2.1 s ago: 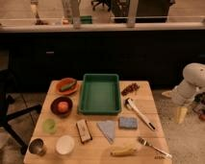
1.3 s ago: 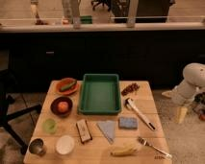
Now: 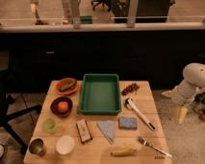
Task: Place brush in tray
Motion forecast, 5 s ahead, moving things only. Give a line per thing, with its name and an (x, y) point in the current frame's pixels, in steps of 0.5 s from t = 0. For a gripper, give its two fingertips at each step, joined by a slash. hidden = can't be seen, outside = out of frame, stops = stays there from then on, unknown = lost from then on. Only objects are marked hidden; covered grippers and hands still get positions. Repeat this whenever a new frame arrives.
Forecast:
robot's right gripper: (175, 124)/(162, 98) (175, 124)/(162, 98) (174, 125)/(166, 100) (171, 127)/(165, 101) (166, 127)/(159, 101) (164, 127)/(157, 101) (163, 127)/(157, 102) (159, 130)/(154, 104) (154, 130)/(150, 105) (150, 131)/(146, 107) (149, 132)/(145, 108)

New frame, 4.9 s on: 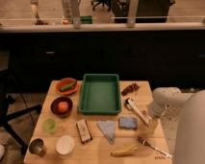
white dish brush: (138, 113) (138, 113) (137, 113) (135, 113) (135, 113) (136, 114) (139, 112) (143, 110) (145, 108) (145, 104) (143, 101)
robot's right gripper: (149, 132)/(145, 108) (148, 131)/(145, 111) (145, 125)/(143, 115) (142, 124)/(140, 115) (141, 122)/(140, 117) (143, 120)/(142, 115) (148, 118)/(147, 113) (152, 114)/(152, 109) (153, 113)/(153, 108) (153, 108)/(154, 104) (152, 106)/(152, 101)

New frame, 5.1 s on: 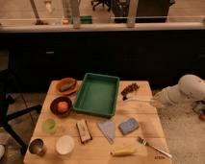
white dish brush: (142, 100) (131, 97) (121, 97) (121, 97) (119, 95) (109, 92) (99, 91) (96, 91) stops
robot's right gripper: (151, 106)/(152, 101) (140, 102)/(141, 97) (130, 101)/(130, 96) (130, 102)/(130, 96) (129, 101)/(129, 95) (118, 98)/(119, 93) (106, 97)/(108, 93) (101, 97)/(104, 93) stops

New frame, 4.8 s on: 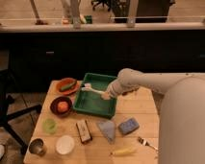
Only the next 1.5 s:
white dish brush: (96, 91) (96, 91) (97, 94) (97, 100)
robot's right gripper: (101, 98)/(104, 94) (101, 98)/(104, 94) (99, 101)/(106, 92) (98, 103)/(108, 89)

